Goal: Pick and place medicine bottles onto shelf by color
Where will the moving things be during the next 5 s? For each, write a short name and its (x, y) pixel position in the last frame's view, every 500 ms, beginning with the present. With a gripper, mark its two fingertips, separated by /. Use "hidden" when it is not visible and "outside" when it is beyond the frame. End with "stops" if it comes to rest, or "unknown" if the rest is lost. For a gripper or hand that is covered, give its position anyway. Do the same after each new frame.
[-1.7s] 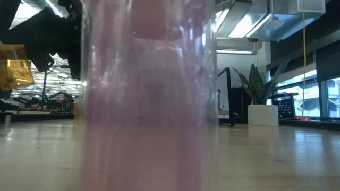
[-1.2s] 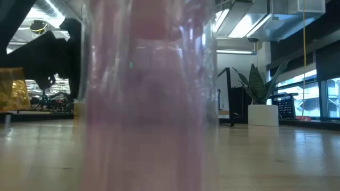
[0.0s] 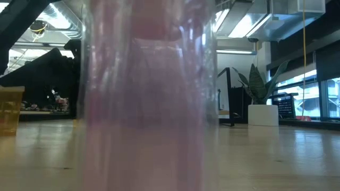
left gripper: (0, 90)/(5, 92) (32, 89)/(36, 91) (52, 72)/(55, 75) (49, 50)/(52, 50) (43, 32)/(47, 31) (29, 31)/(34, 31) (19, 41)/(24, 41) (14, 60)/(20, 60) (19, 76)/(24, 76) (24, 84)/(30, 84) (20, 90)/(28, 90)

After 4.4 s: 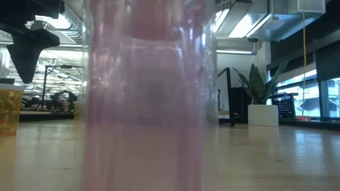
amber pill bottle with white cap: (3, 110) (3, 110) (4, 110) (5, 110) (3, 109) (31, 76) hidden hidden hidden hidden hidden
left gripper: (25, 83)/(30, 83) (21, 89)/(29, 89) (16, 95)/(27, 96) (14, 97)/(28, 98) (4, 97)/(21, 99) (25, 64)/(43, 71) (88, 49)/(105, 56) (125, 55)/(141, 58) (135, 57)/(149, 60) (142, 60)/(156, 62) (142, 61)/(156, 63)

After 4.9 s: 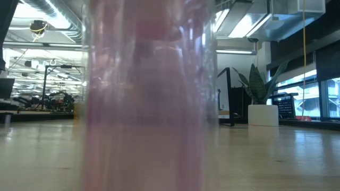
left gripper: (142, 60)/(156, 63) (142, 62)/(155, 64) (141, 63)/(155, 65) (140, 64)/(154, 66) (138, 65)/(153, 66) (137, 65)/(154, 66) (136, 65)/(155, 66) (137, 67)/(156, 69) (138, 72)/(157, 73) (141, 80)/(161, 80) (144, 86)/(164, 86)

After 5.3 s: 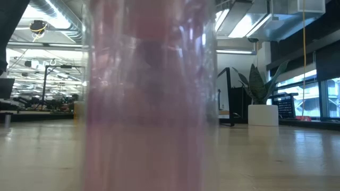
left gripper: (144, 87)/(165, 87) (146, 88)/(166, 88) (150, 94)/(171, 94) (153, 99)/(174, 99) (154, 104)/(176, 104) (156, 109)/(176, 109) (157, 112)/(176, 112) stops

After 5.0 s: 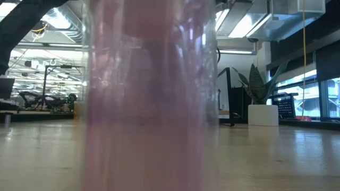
left gripper: (157, 112)/(175, 112) (157, 112)/(175, 112) (157, 112)/(175, 112) (157, 112)/(175, 112) (157, 112)/(175, 112) (157, 112)/(175, 112) (158, 112)/(176, 112) (158, 112)/(176, 112) (153, 98)/(171, 98) (148, 83)/(166, 83) (141, 68)/(158, 68)

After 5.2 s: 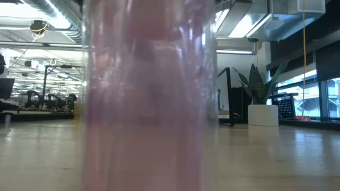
left gripper: (138, 64)/(155, 64) (138, 59)/(153, 58) (140, 59)/(153, 57) (142, 59)/(154, 56) (144, 59)/(154, 55) (144, 59)/(154, 55) (146, 43)/(156, 39) (144, 19)/(153, 17) (141, 7)/(151, 5) stops

